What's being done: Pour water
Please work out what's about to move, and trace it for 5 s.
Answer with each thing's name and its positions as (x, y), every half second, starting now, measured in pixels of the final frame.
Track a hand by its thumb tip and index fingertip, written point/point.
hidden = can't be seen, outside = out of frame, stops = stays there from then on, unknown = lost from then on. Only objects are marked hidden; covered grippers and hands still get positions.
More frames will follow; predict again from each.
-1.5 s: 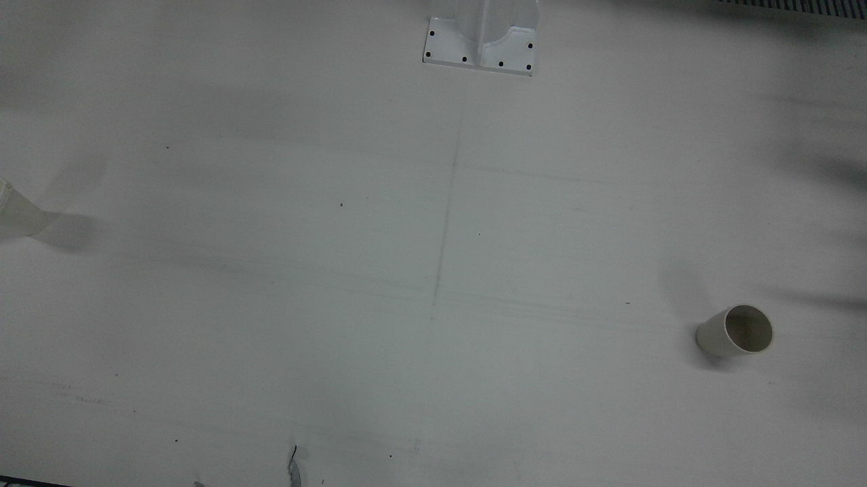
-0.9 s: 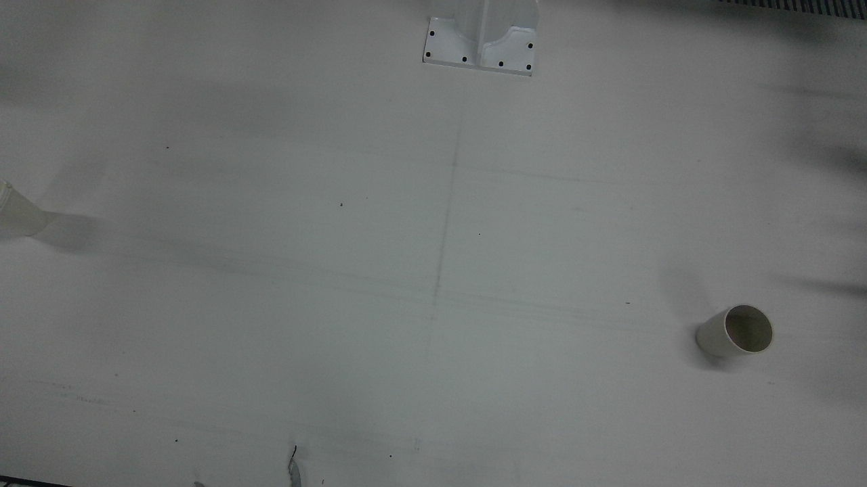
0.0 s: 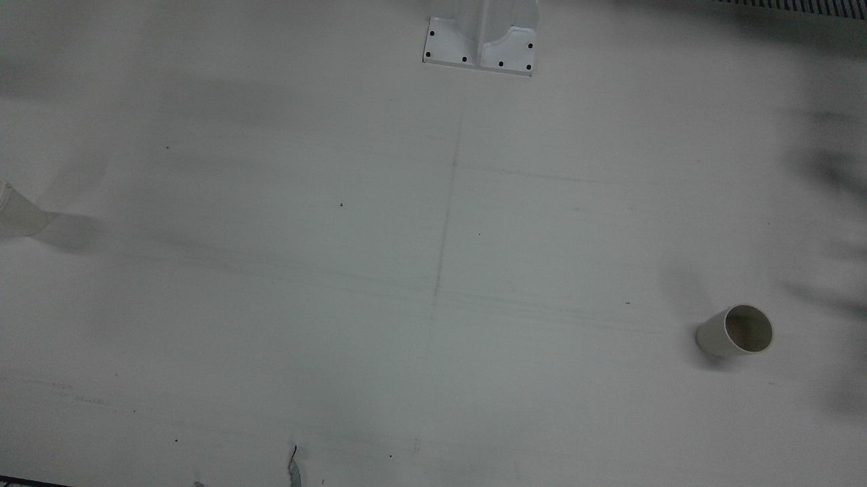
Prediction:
beige plastic cup: (734, 331) (734, 331) (734, 331) (734, 331) (734, 331) (734, 331) (723, 324) (713, 317) (718, 316) (724, 310) (724, 298)
right robot hand: outside outside (801, 265)/(836, 380) (777, 269)/(806, 382) (751, 274)/(772, 385) (725, 279)/(739, 386) (708, 280)/(723, 365) (692, 281)/(706, 344) (690, 280)/(712, 341) (692, 271)/(720, 337) (691, 256)/(722, 326)

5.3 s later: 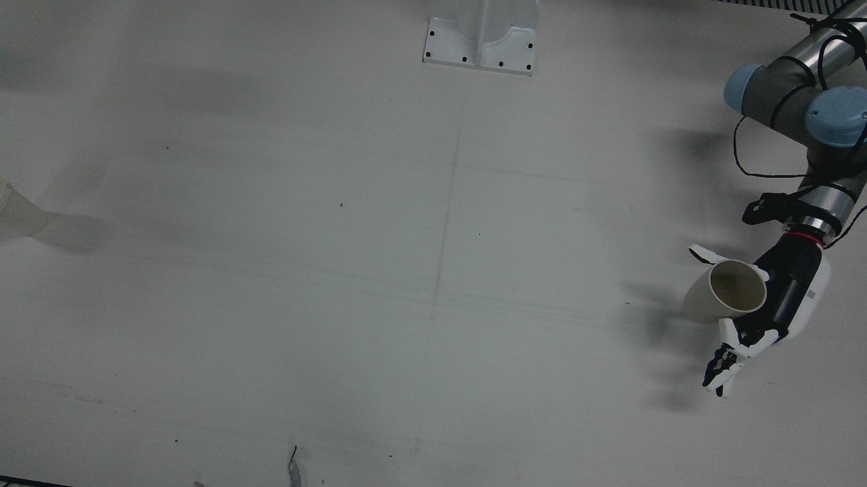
beige plastic cup: (725, 291) (727, 276) (727, 268) (727, 261) (727, 260) (726, 260) (727, 260) (728, 260) (732, 260) (735, 260) (721, 257)
left robot hand: outside outside outside outside outside outside outside (15, 176)/(1, 239) (28, 186)/(17, 239) (45, 201)/(39, 237) (39, 202)/(32, 229)
right robot hand: (691, 248)/(723, 319) (687, 257)/(723, 304) (686, 252)/(716, 294) (685, 249)/(710, 287) (685, 248)/(710, 286) (685, 248)/(710, 286) (686, 248)/(711, 286) (688, 249)/(712, 287) (691, 249)/(716, 287) (695, 249)/(720, 287) (681, 246)/(704, 283)

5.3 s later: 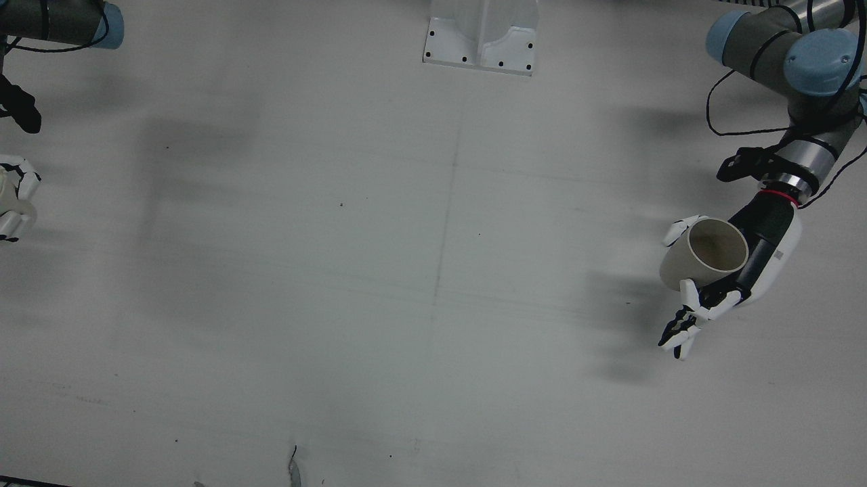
beige plastic cup: (704, 254) (601, 231) (506, 208) (480, 195) (454, 181) (445, 172) (480, 175) (539, 192) (633, 231) (727, 271) (775, 293)
white paper cup: (4, 193) hidden hidden hidden hidden (272, 127) (108, 108) (12, 97) hidden hidden hidden
left robot hand: (24, 196)/(16, 221) (16, 161)/(8, 182) (23, 129)/(17, 151) (135, 126)/(152, 167) (247, 122)/(286, 183) (282, 122)/(325, 187) (130, 130)/(135, 159) (41, 135)/(23, 143) outside outside outside
right robot hand: (665, 243)/(685, 280) (580, 210)/(579, 255) (501, 178)/(482, 231) (478, 164)/(455, 217) (454, 150)/(428, 203) (448, 141)/(419, 194) (482, 143)/(454, 196) (536, 164)/(515, 214) (616, 210)/(613, 254) (696, 257)/(711, 295) (738, 283)/(761, 317)

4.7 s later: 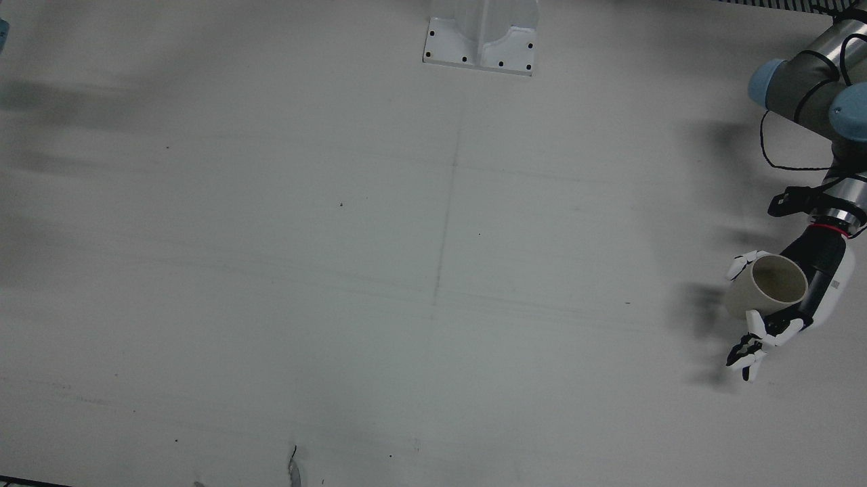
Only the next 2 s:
beige plastic cup: (765, 287) (780, 297) (777, 302) (774, 307) (772, 310)
right robot hand: (729, 276)/(752, 311) (744, 286)/(767, 322) (741, 280)/(763, 340) (738, 274)/(759, 358) (737, 271)/(757, 368)

